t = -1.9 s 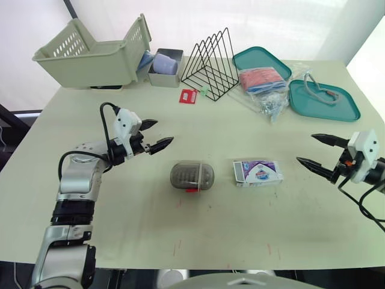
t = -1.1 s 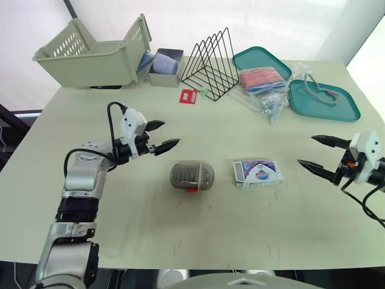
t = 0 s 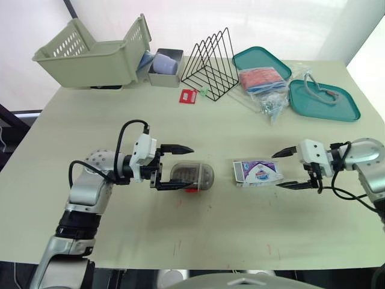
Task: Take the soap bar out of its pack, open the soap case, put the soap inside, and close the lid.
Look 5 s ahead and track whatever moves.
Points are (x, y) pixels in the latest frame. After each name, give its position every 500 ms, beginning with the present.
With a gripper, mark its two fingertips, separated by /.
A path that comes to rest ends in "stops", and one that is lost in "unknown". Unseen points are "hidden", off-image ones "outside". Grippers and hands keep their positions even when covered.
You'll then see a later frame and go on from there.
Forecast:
purple and white soap pack: (258, 173) (257, 172) (256, 172) (274, 171) (298, 168) (321, 153) (333, 137) (331, 142) (329, 146) stops
green soap bar: hidden hidden (248, 173) (262, 174) stops
left gripper: (195, 151)/(194, 183) (195, 151)/(196, 184) (194, 152)/(195, 184) (194, 151)/(194, 182) (194, 151)/(194, 183) (192, 153)/(192, 185) (189, 156)/(189, 188) (189, 156)/(188, 187) (193, 153)/(192, 184) (191, 152)/(188, 182) (188, 153)/(184, 182)
right gripper: (271, 157)/(275, 185) (269, 158)/(271, 181) (271, 162)/(273, 177) (289, 159)/(292, 175) (317, 156)/(319, 173) (339, 149)/(337, 162) (347, 144)/(338, 150) (341, 150)/(331, 154) (326, 140)/(312, 155) (297, 154)/(291, 184) (298, 171)/(296, 204)

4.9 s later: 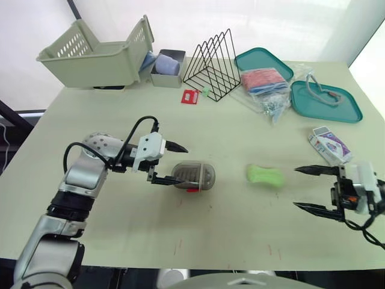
translucent gray soap case body: (186, 176) (186, 176) (186, 176) (186, 176) (186, 176) (187, 176) (188, 175) (196, 161) (210, 153) (214, 154) (217, 157)
translucent domed soap case lid: (207, 176) (207, 176) (207, 176) (207, 176) (207, 176) (208, 176) (209, 175) (218, 162) (234, 153) (238, 154) (241, 157)
gray slotted soap tray: (192, 177) (192, 177) (192, 177) (192, 177) (192, 177) (192, 177) (194, 176) (202, 163) (217, 154) (221, 155) (224, 158)
left gripper: (188, 152)/(185, 181) (188, 157)/(180, 186) (188, 160)/(182, 188) (188, 163)/(184, 190) (186, 163)/(184, 190) (186, 163)/(185, 191) (188, 162)/(186, 189) (196, 148)/(196, 175) (211, 140)/(212, 168) (215, 140)/(217, 169) (218, 143)/(220, 172)
right gripper: (294, 169)/(293, 203) (311, 177)/(309, 210) (309, 176)/(306, 208) (307, 175)/(304, 207) (306, 175)/(303, 207) (306, 175)/(302, 207) (306, 175)/(302, 208) (296, 150)/(293, 177) (265, 147)/(259, 152) (244, 154)/(237, 152) (239, 157)/(233, 153)

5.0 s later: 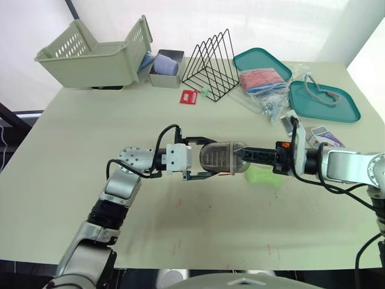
translucent domed soap case lid: (241, 157) (241, 157) (242, 156) (242, 155) (249, 157) (309, 168) (308, 167) (304, 164) (303, 163) stops
right gripper: (239, 157)/(233, 153) (238, 157)/(233, 152) (239, 157)/(234, 153) (239, 157)/(235, 154) (247, 159)/(243, 156) (304, 169)/(300, 167) (302, 168)/(299, 166) (298, 165)/(295, 164) (298, 164)/(295, 162) stops

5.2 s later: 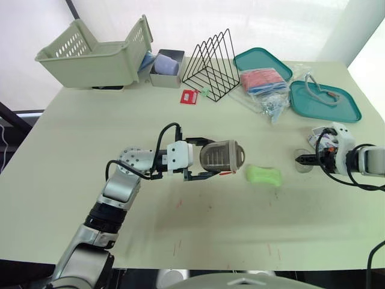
gray slotted soap tray: (224, 157) (224, 157) (224, 157) (224, 157) (224, 157) (224, 157) (224, 157) (224, 157) (224, 157) (220, 158) (223, 167)
left gripper: (217, 142)/(220, 172) (217, 142)/(220, 172) (217, 142)/(220, 172) (217, 142)/(220, 172) (217, 142)/(220, 172) (217, 142)/(220, 172) (217, 142)/(220, 172) (217, 142)/(220, 172) (217, 142)/(220, 172) (212, 142)/(215, 172) (215, 151)/(213, 175)
right gripper: (298, 162)/(295, 160) (297, 162)/(294, 160) (297, 162)/(293, 160) (296, 162)/(293, 160) (296, 162)/(292, 160) (296, 162)/(292, 160) (295, 162)/(292, 160) (295, 162)/(291, 160) (295, 162)/(291, 160) (311, 141)/(298, 161) (297, 187)/(292, 219)

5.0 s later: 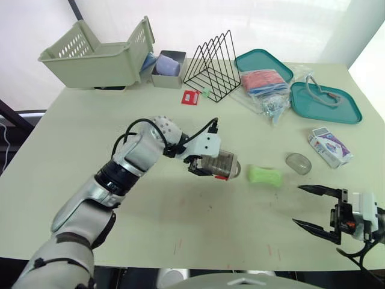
green soap bar: (264, 175) (264, 175) (264, 175) (264, 175) (257, 172) (227, 164) (227, 167) (227, 170) stops
translucent gray soap case body: (219, 164) (207, 164) (196, 165) stops
left gripper: (215, 151)/(213, 175) (205, 152)/(201, 175) (192, 153)/(190, 176) (176, 156)/(182, 183) (177, 169)/(185, 199) (176, 166)/(184, 196) (184, 160)/(186, 188) (193, 153)/(188, 180) (200, 149)/(190, 175) (198, 154)/(190, 179) (197, 156)/(191, 180)
right gripper: (297, 187)/(292, 219) (297, 185)/(291, 217) (292, 179)/(288, 210) (273, 159)/(270, 187) (255, 165)/(253, 180) (226, 157)/(222, 172) (244, 168)/(240, 189) (263, 178)/(257, 206) (279, 187)/(272, 220) stops

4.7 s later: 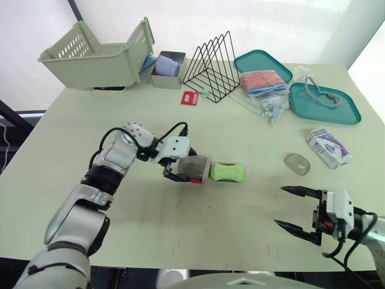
green soap bar: (227, 172) (228, 172) (228, 172) (229, 172) (231, 173) (232, 172) (233, 173) (233, 172) (235, 169) (234, 167) (233, 166)
translucent gray soap case body: (194, 168) (195, 167) (195, 167) (195, 167) (197, 168) (198, 168) (199, 168) (199, 168) (201, 167) (205, 167) (213, 166)
gray slotted soap tray: (227, 172) (227, 172) (228, 172) (229, 172) (230, 173) (231, 173) (232, 173) (233, 172) (234, 170) stops
left gripper: (197, 156)/(191, 180) (197, 155)/(191, 179) (197, 155)/(191, 178) (196, 155)/(191, 179) (197, 155)/(193, 180) (199, 155)/(195, 180) (199, 155)/(196, 181) (200, 155)/(196, 181) (202, 155)/(198, 180) (206, 154)/(203, 179) (213, 154)/(211, 179)
right gripper: (280, 188)/(274, 220) (280, 187)/(274, 219) (280, 187)/(275, 219) (259, 164)/(256, 194) (237, 153)/(235, 179) (231, 158)/(231, 184) (230, 163)/(231, 188) (232, 163)/(232, 183) (235, 159)/(235, 180) stops

